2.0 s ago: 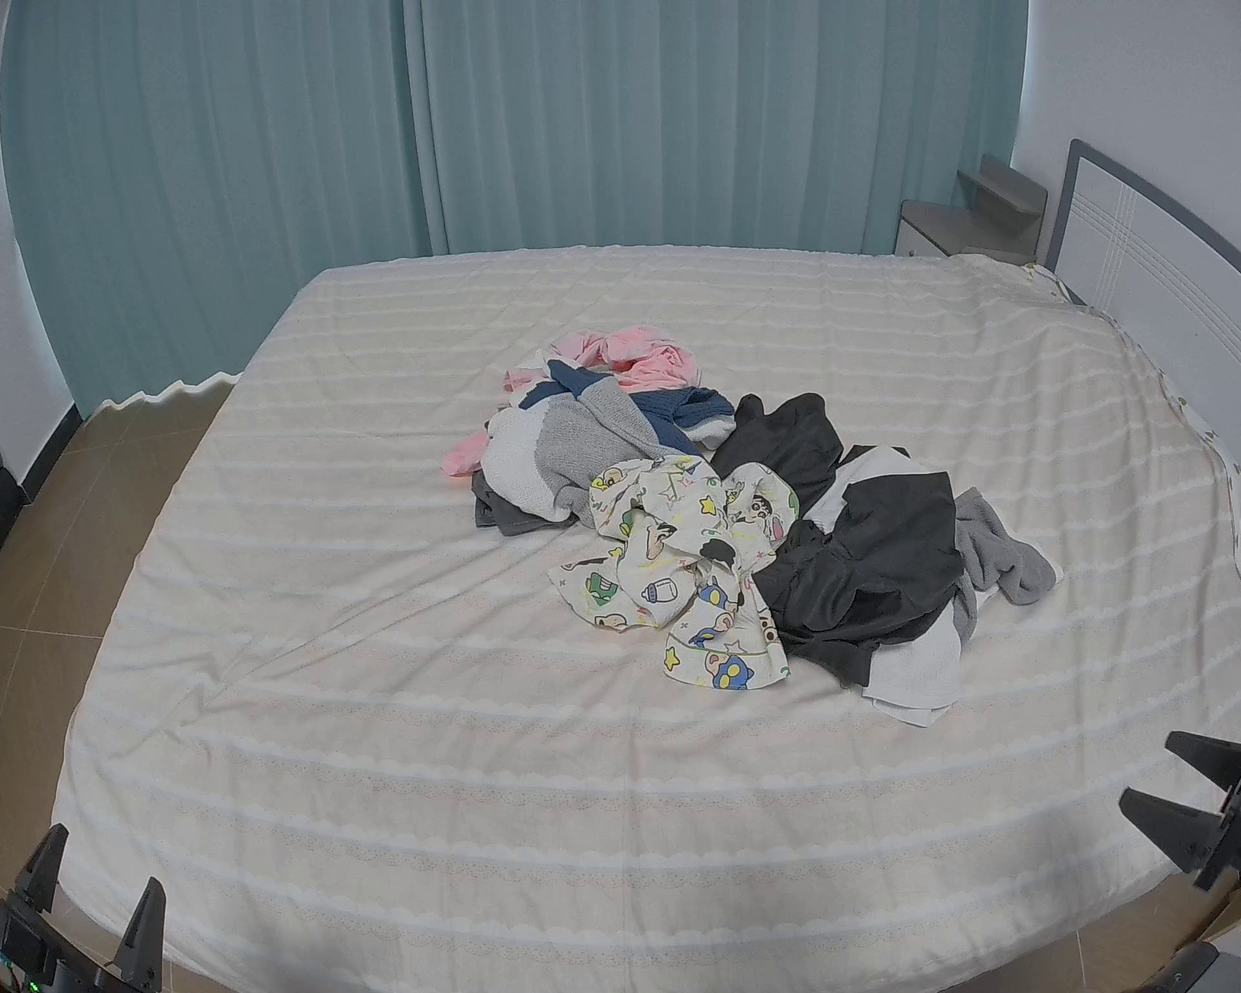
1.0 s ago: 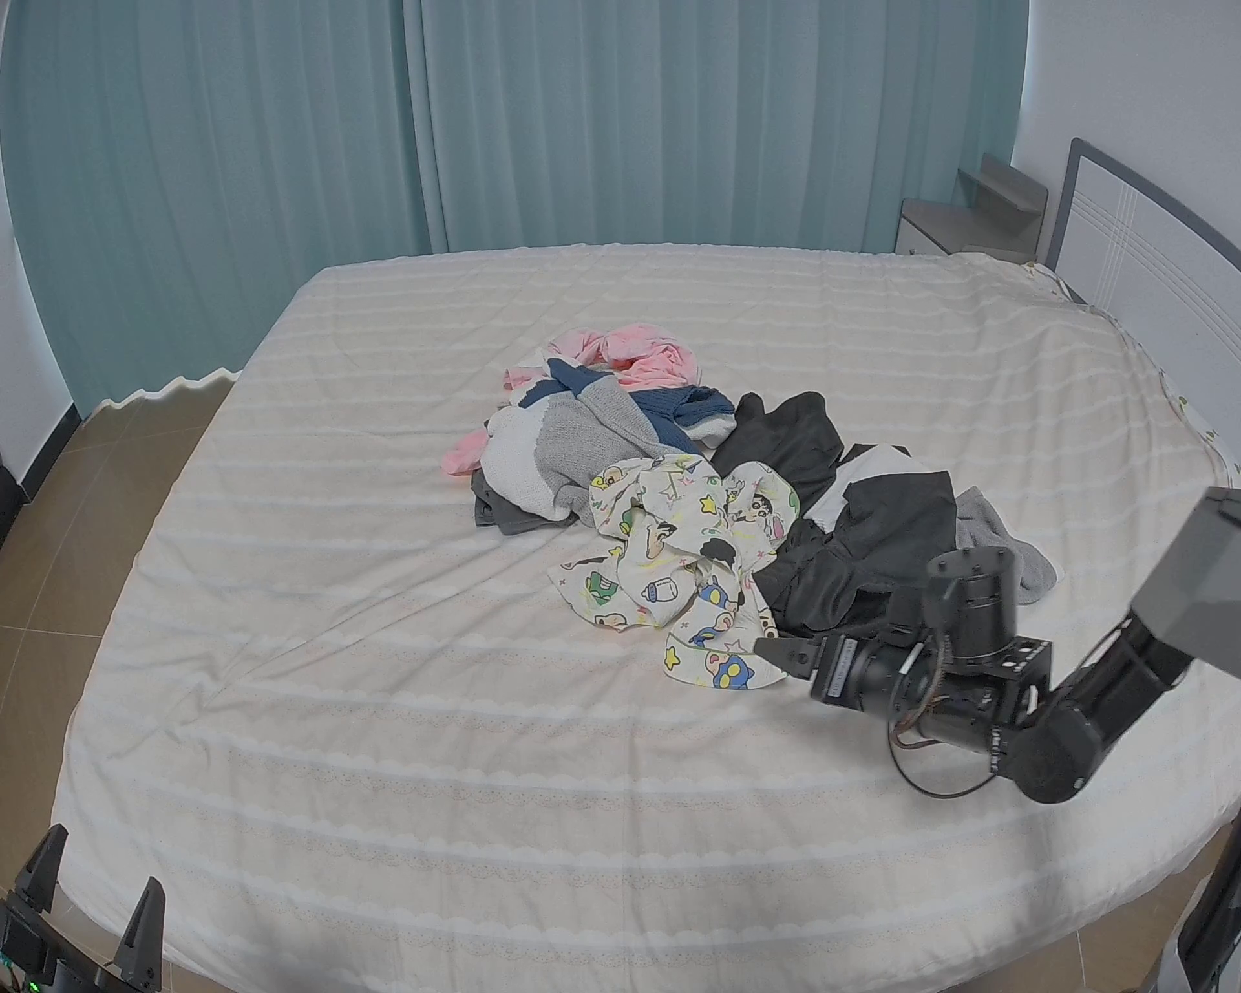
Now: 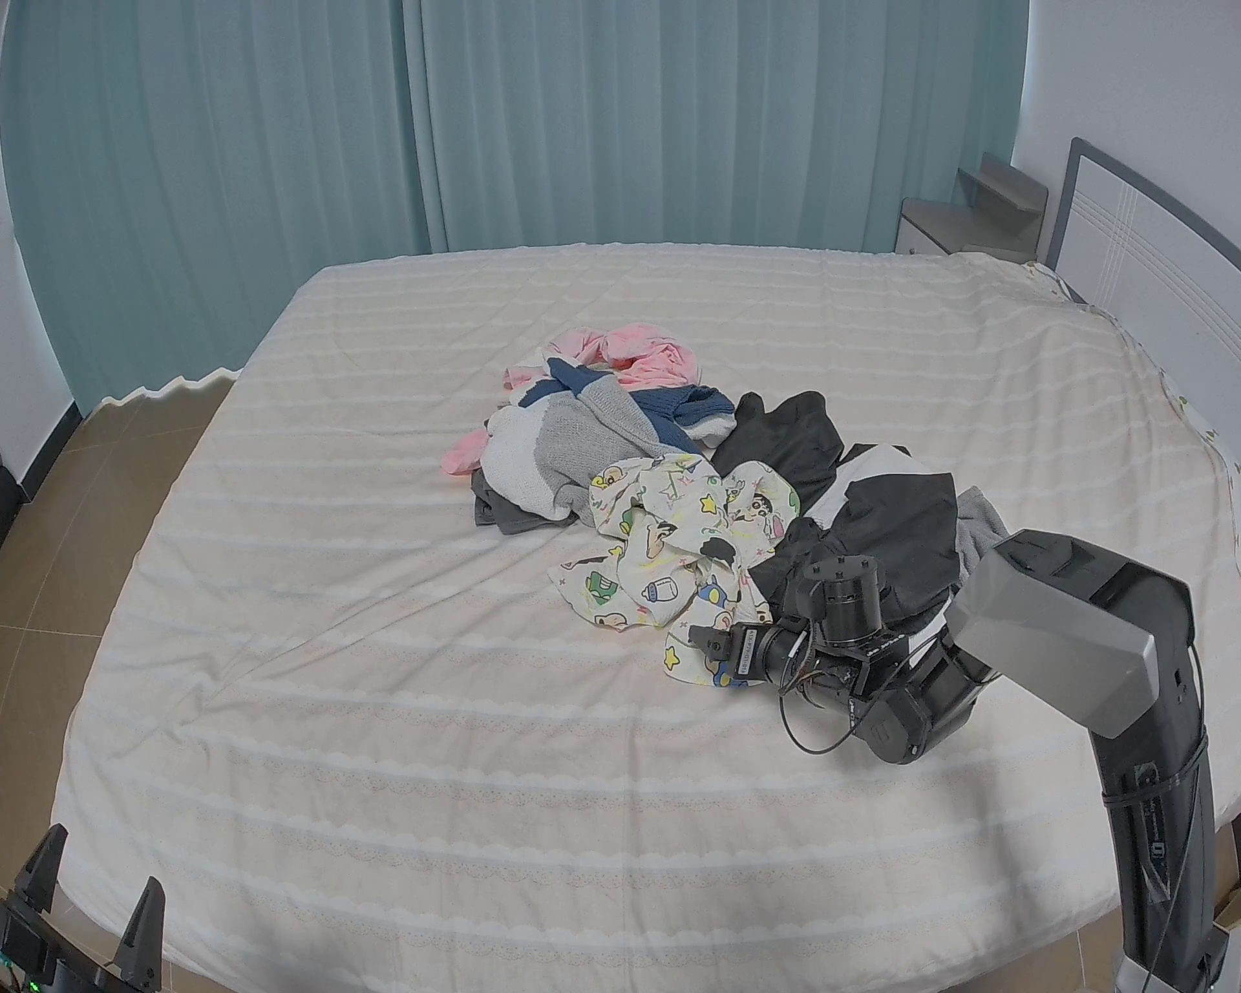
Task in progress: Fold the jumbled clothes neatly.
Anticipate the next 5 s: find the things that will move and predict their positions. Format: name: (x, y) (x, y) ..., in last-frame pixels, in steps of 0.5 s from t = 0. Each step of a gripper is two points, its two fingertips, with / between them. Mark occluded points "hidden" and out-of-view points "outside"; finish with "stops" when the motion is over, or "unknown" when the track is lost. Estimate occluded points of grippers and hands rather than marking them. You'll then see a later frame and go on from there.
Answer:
white cartoon-print pajama shirt: (683, 562) (683, 561) (694, 568) (727, 587) (735, 621) (710, 654) stops
black and white garment: (853, 551) (853, 551) (859, 549) (869, 569) (872, 592) (871, 608) stops
robot's right gripper: (694, 620)/(769, 625) (750, 630)/(754, 630) (782, 626)/(786, 627) (871, 597)/(874, 598) (873, 630)/(895, 638) (827, 715)/(892, 727) (837, 689)/(907, 684) (806, 712)/(879, 698) (766, 744)/(841, 723) (734, 738)/(809, 715) (765, 716)/(771, 714)

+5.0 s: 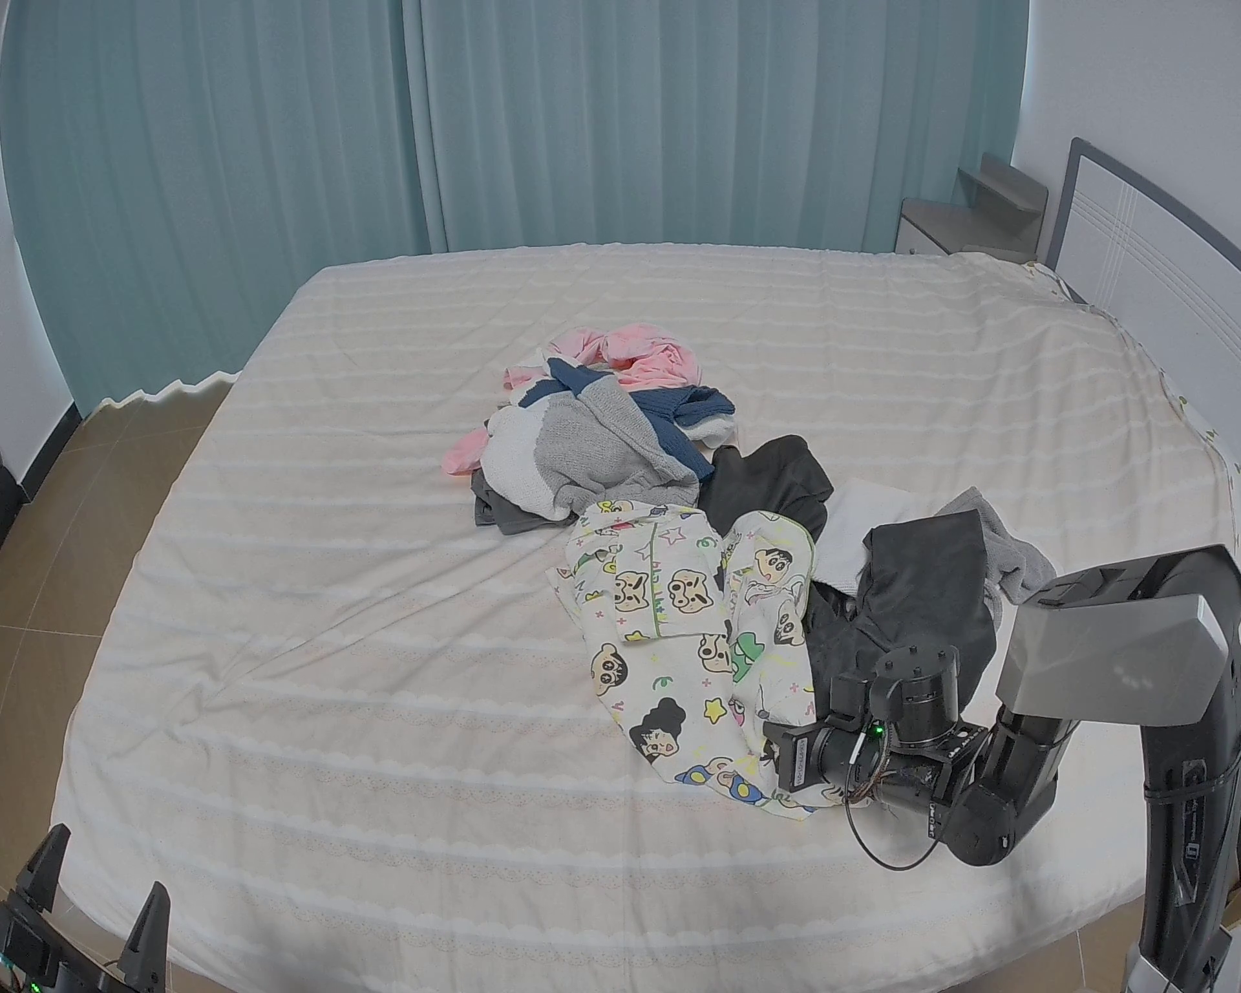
white cartoon-print pajama shirt: (706, 654) (725, 654) (736, 617) (745, 570) (750, 529) (739, 507) (741, 495) (765, 498) (790, 522) (779, 559) (683, 557)
robot's left gripper: (65, 834)/(155, 891) (57, 827)/(150, 886) (11, 745)/(88, 852) (195, 742)/(280, 863) (354, 756)/(430, 873) (423, 715)/(507, 815) (475, 707)/(561, 789) (513, 677)/(592, 728) (569, 739)/(573, 742) (441, 625)/(446, 627) (204, 455)/(209, 455)
robot's right gripper: (765, 716)/(771, 714) (802, 661)/(805, 661) (842, 576)/(845, 575) (828, 404)/(831, 406) (718, 231)/(721, 234) (685, 177)/(689, 181) (693, 165)/(697, 170) (736, 163)/(740, 168) (794, 185)/(797, 189) (898, 240)/(900, 244) (937, 258)/(939, 262)

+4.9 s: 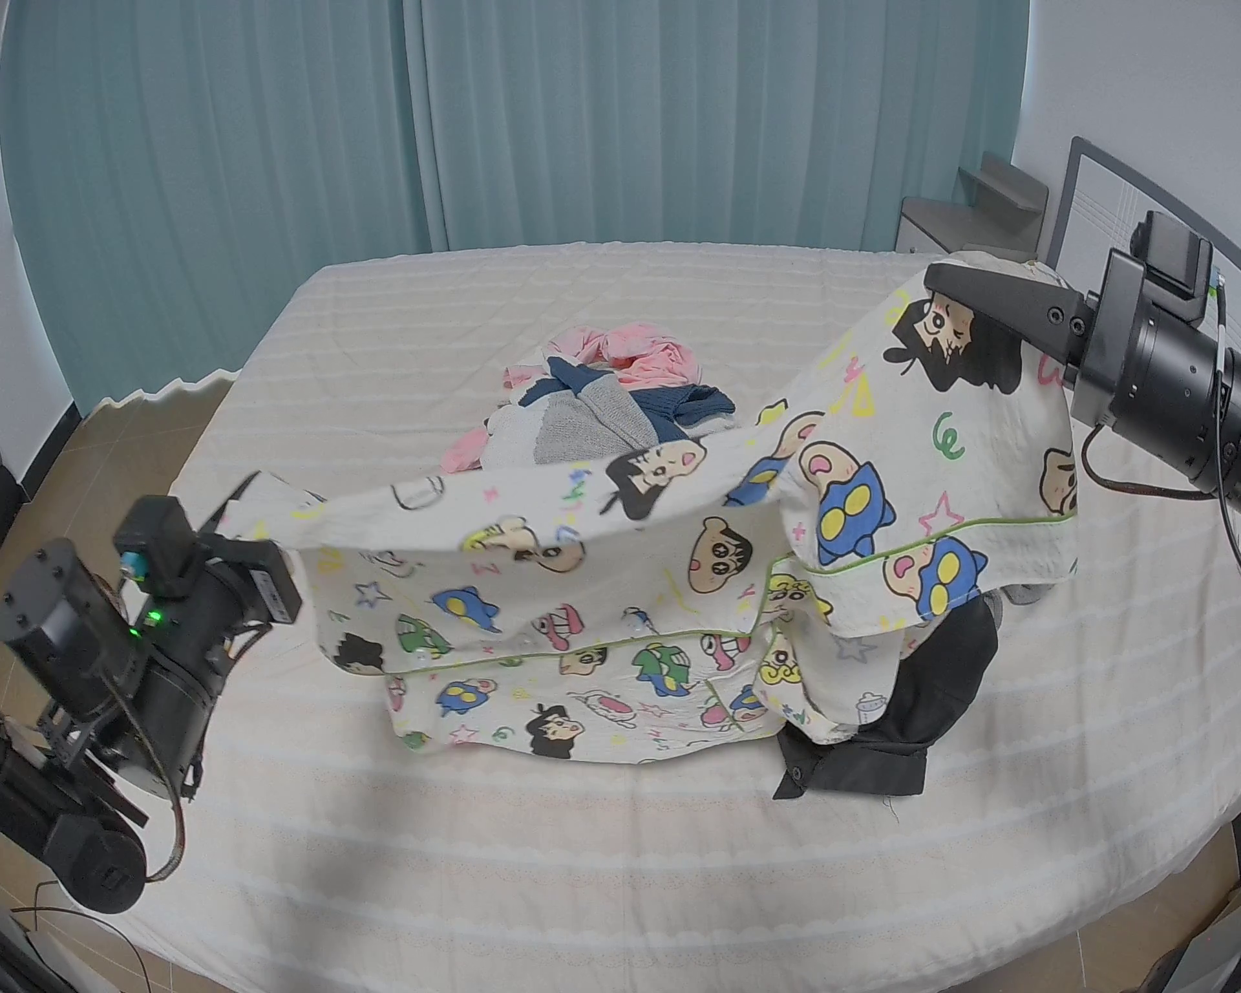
white cartoon-print pajama shirt: (698, 562) (620, 533) (612, 534) (616, 525) (613, 539) (611, 549) (611, 556) (612, 551) (619, 550) (628, 532) (630, 536)
black and white garment: (871, 611) (871, 611) (869, 603) (863, 570) hidden hidden (971, 547) (1001, 544) (1046, 543) (1050, 528) hidden
robot's left gripper: (247, 480)/(252, 480) (107, 397)/(112, 395) (83, 385)/(87, 383) (81, 381)/(85, 378) (77, 386)/(81, 384) (74, 387)/(78, 384) (63, 386)/(67, 384) (63, 389)/(67, 387) (66, 407)/(71, 405) (70, 420)/(74, 418) (57, 414)/(61, 412)
robot's right gripper: (936, 254)/(938, 257) (940, 275)/(941, 278) (966, 289)/(967, 292) (977, 297)/(978, 300) (983, 308)/(984, 311) (980, 309)/(981, 312) (968, 301)/(968, 305) (970, 272)/(970, 276) (976, 263)/(976, 267) (1003, 256)/(1003, 260) (1059, 211)/(1058, 216)

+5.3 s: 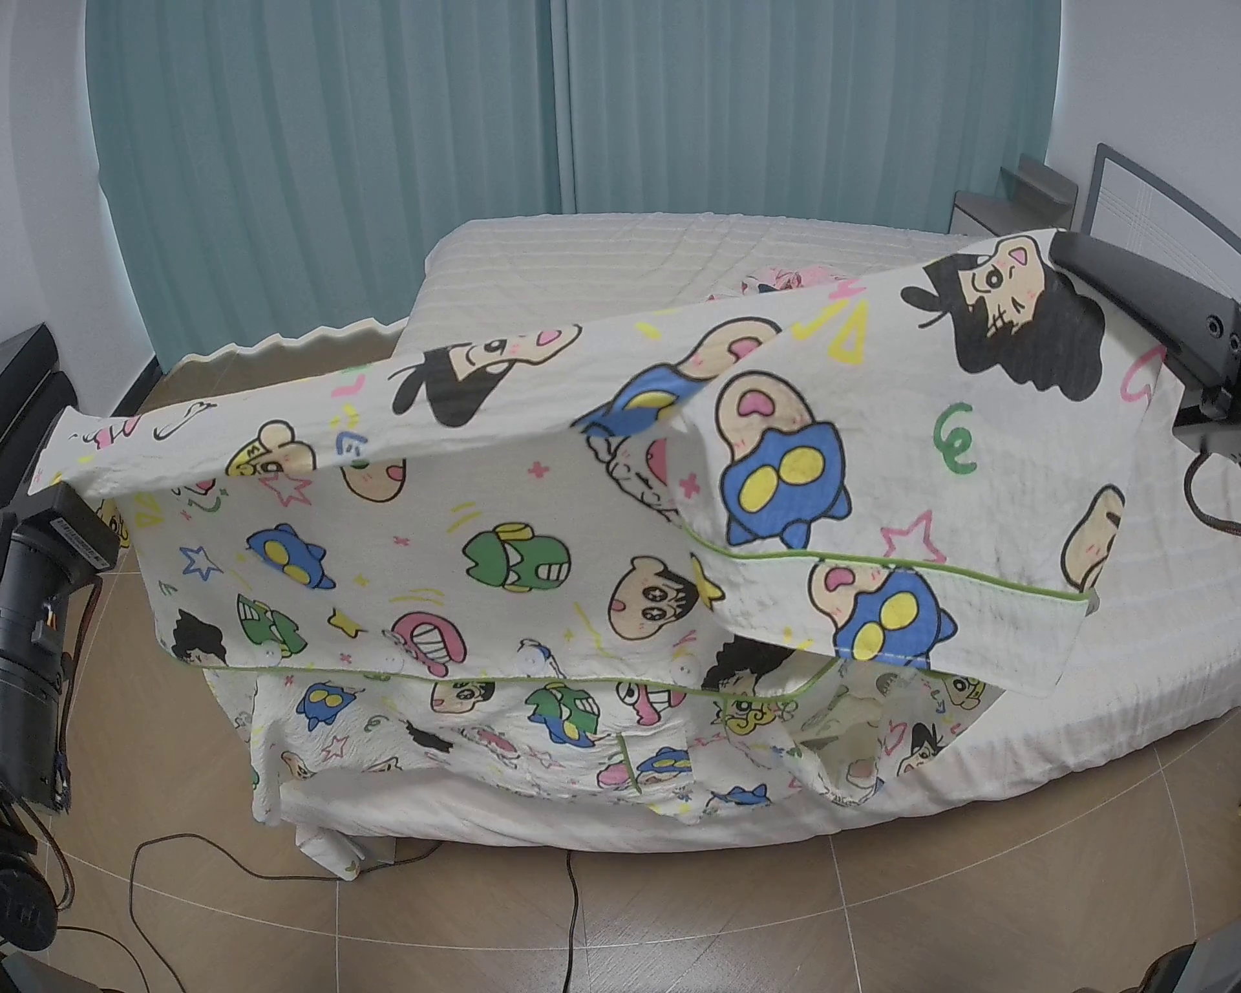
white cartoon-print pajama shirt: (630, 543) (620, 634) (617, 665) (597, 698) (588, 728) (580, 758) (572, 761) stops
black and white garment: hidden (1002, 460) (1006, 466) (1026, 500) (1039, 542) (1052, 583) stops
robot's left gripper: (54, 424)/(58, 422) (104, 493)/(108, 492) (190, 530)/(194, 529) (261, 508)/(266, 507) (315, 524)/(319, 523) (343, 552)/(347, 551) (341, 556)/(344, 555) (324, 563)/(375, 552) (293, 579)/(373, 564) (235, 551)/(312, 532) (217, 553)/(292, 523)
robot's right gripper: (1068, 216)/(1067, 220) (985, 324)/(986, 326) (919, 388)/(921, 390) (854, 405)/(856, 406) (798, 439)/(801, 440) (777, 483)/(780, 484) (770, 510)/(773, 511) (751, 512)/(778, 520) (761, 502)/(820, 534) (752, 488)/(807, 536) (672, 531)/(734, 576)

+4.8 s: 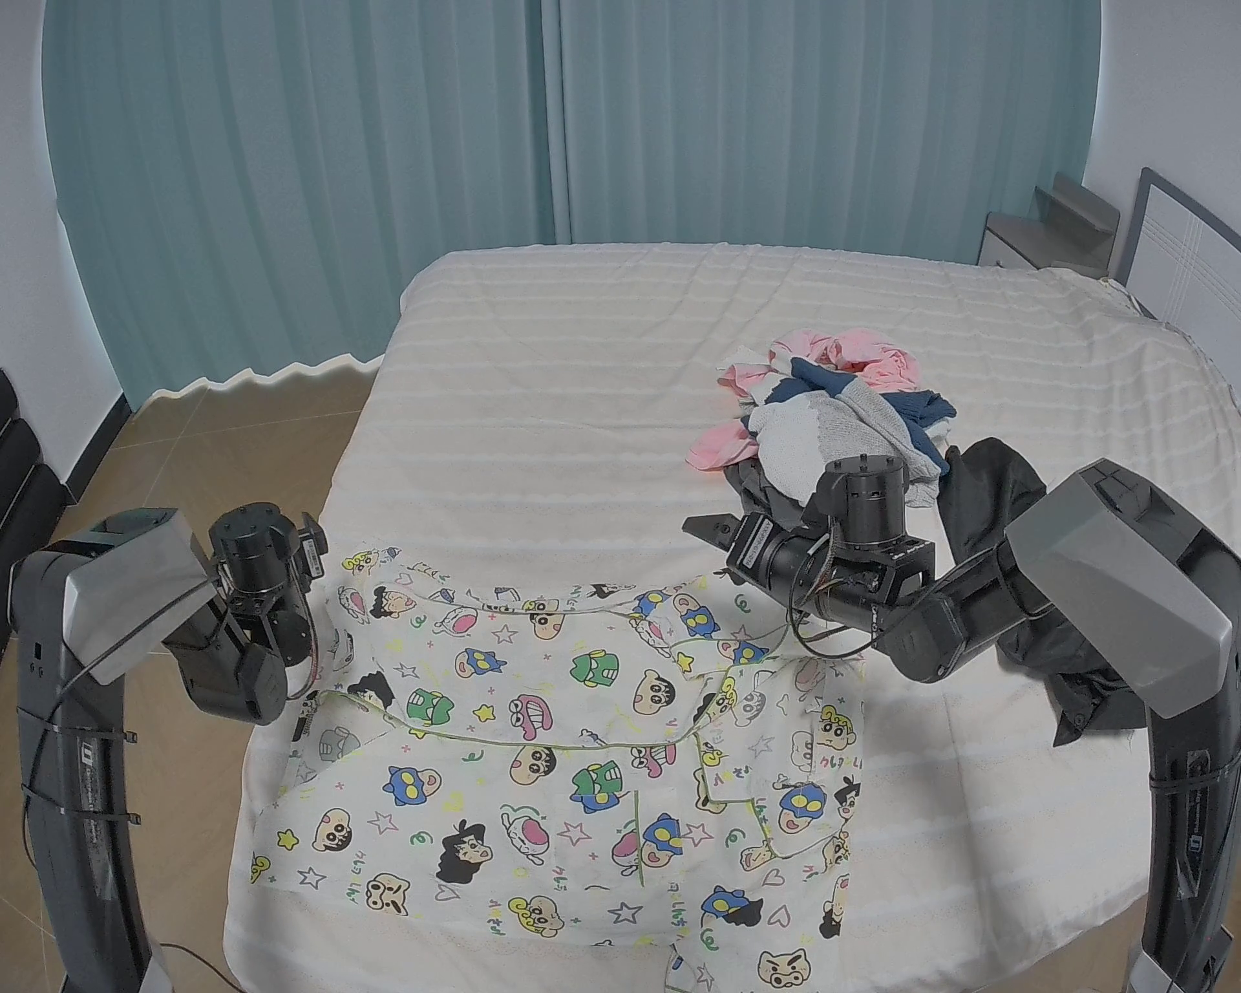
white cartoon-print pajama shirt: (570, 764) (570, 764) (570, 764) (570, 764) (570, 764) (570, 797) (570, 799) (571, 796) (572, 788) stops
black and white garment: (1055, 592) (1055, 592) (1055, 592) (1055, 592) (1055, 592) (1065, 615) stops
robot's left gripper: (222, 542)/(297, 517) (238, 604)/(314, 564) (254, 668)/(329, 615) (248, 666)/(322, 612) (240, 647)/(311, 588) (231, 631)/(298, 570) (228, 633)/(295, 573) (230, 637)/(298, 579) (231, 641)/(300, 584) stops
robot's right gripper: (688, 516)/(750, 561) (668, 560)/(731, 604) (671, 618)/(738, 663) (659, 561)/(722, 609) (654, 530)/(718, 582) (645, 592)/(718, 640) (639, 659)/(716, 705) (638, 669)/(713, 716) (635, 531)/(698, 587) (643, 455)/(708, 502) (659, 455)/(729, 500)

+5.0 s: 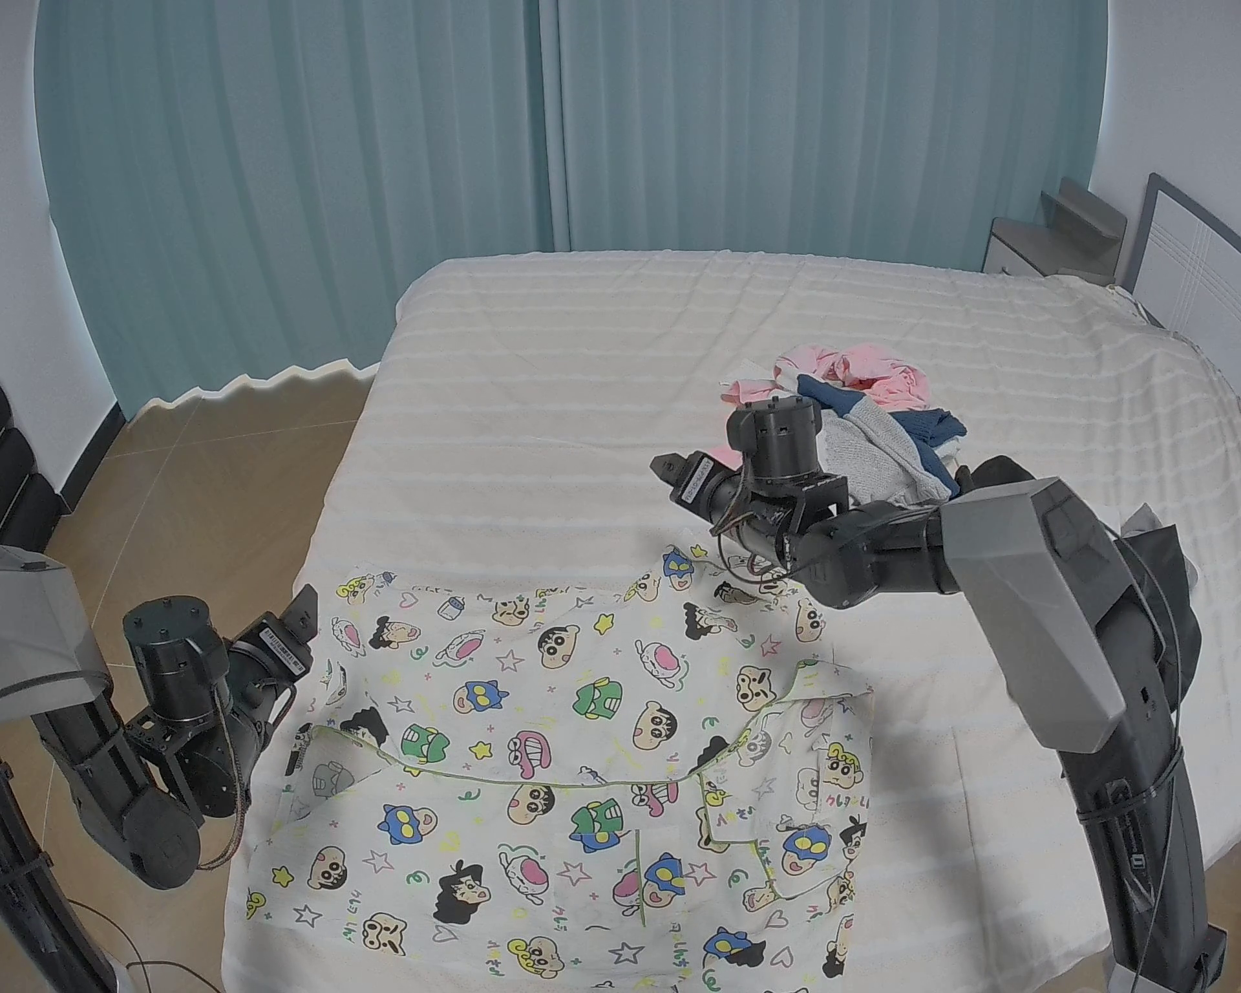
robot's left gripper: (235, 647)/(302, 592) (258, 680)/(320, 634) (296, 676)/(352, 628) (312, 658)/(360, 610) (324, 663)/(362, 627) (318, 633)/(320, 631) (287, 607)/(289, 605) (271, 596)/(274, 593) (254, 621)/(294, 567) stops
robot's right gripper: (659, 455)/(729, 500) (707, 531)/(784, 573) (753, 551)/(822, 594) (759, 589)/(822, 632) (753, 598)/(817, 640) (779, 608)/(841, 651) (795, 644)/(861, 684) (808, 678)/(878, 710) (802, 704)/(873, 730) (805, 722)/(848, 736) (851, 698)/(854, 699)

